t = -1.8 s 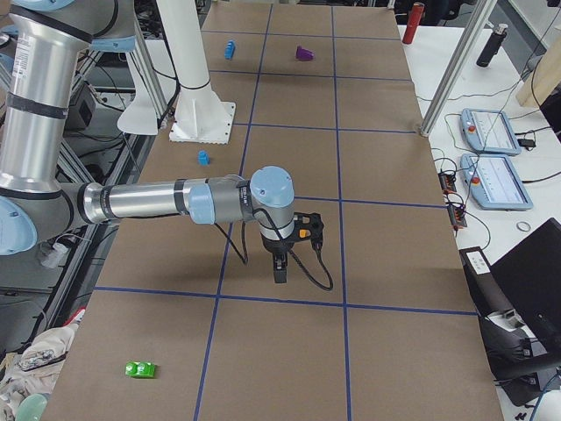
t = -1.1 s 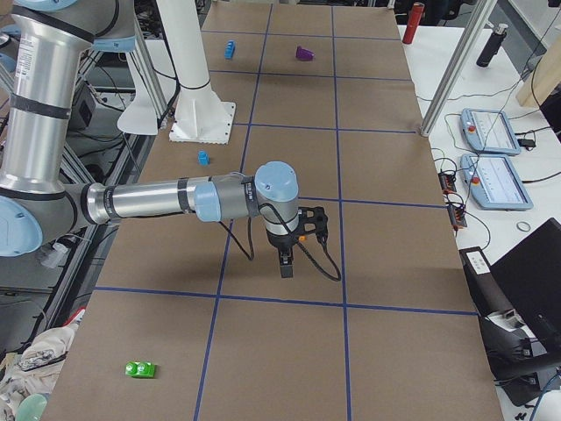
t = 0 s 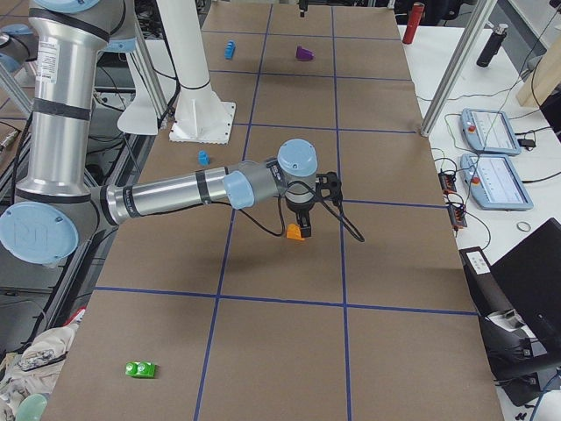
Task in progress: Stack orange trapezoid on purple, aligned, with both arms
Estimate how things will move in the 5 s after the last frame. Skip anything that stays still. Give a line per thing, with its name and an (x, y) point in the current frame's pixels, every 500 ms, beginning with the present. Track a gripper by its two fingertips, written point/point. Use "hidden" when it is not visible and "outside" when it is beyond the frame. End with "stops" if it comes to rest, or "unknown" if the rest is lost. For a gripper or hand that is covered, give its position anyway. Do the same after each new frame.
purple trapezoid block: (304, 54) (304, 54) (304, 54) (304, 56) (306, 59) (303, 89) (302, 103) (302, 113) (302, 123) stops
robot's left gripper: (302, 16)/(299, 21) (302, 43)/(299, 49) (303, 56)/(300, 62) (300, 56)/(298, 58) (304, 62)/(303, 64) (301, 90)/(301, 93) (301, 117)/(301, 121) (302, 123)/(301, 128) (301, 124)/(301, 128) (300, 122)/(300, 129) (302, 110)/(301, 119)

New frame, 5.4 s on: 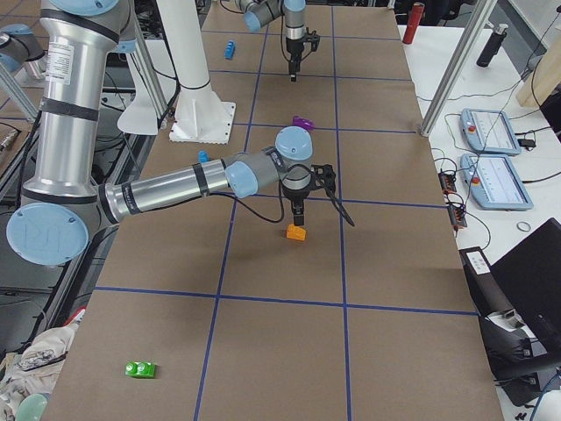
orange trapezoid block: (296, 232) (296, 232) (296, 232) (296, 232) (296, 232) (297, 229) (299, 220) (303, 198) (302, 158) (300, 126) (299, 116)
robot's left gripper: (295, 67)/(291, 76) (301, 30)/(294, 38) (304, 23)/(296, 31) (304, 23)/(296, 31) (304, 23)/(296, 31) (304, 23)/(296, 31) (303, 23)/(296, 31) (299, 21)/(293, 29) (302, 9)/(295, 16) (302, 4)/(295, 11) (302, 4)/(295, 11)
robot's right gripper: (296, 196)/(297, 221) (293, 197)/(293, 219) (293, 214)/(293, 235) (290, 220)/(290, 239) (288, 224)/(288, 240) (291, 225)/(292, 233) (292, 223)/(293, 231) (299, 195)/(299, 202) (301, 153)/(301, 159) (294, 120)/(294, 125) (293, 110)/(292, 115)

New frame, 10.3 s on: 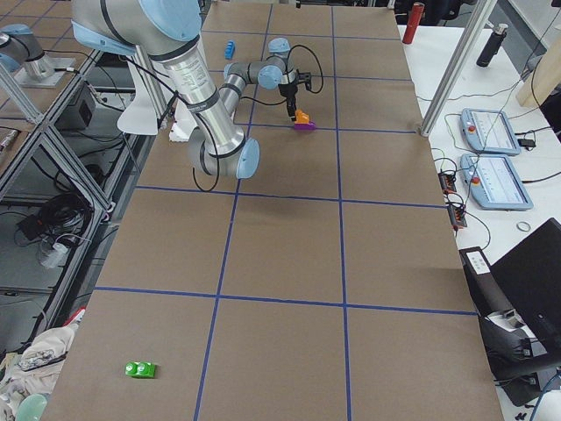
robot's left gripper: (302, 5)/(295, 12) (302, 5)/(295, 12) (303, 3)/(296, 10) outside outside stops
robot's right gripper: (294, 113)/(294, 120) (297, 107)/(296, 120) (304, 109)/(303, 122) (316, 138)/(320, 155) (318, 191)/(327, 213) (299, 239)/(308, 266) (279, 265)/(283, 297) (274, 273)/(276, 306) (281, 275)/(283, 307) (285, 270)/(287, 301) (285, 267)/(288, 297)

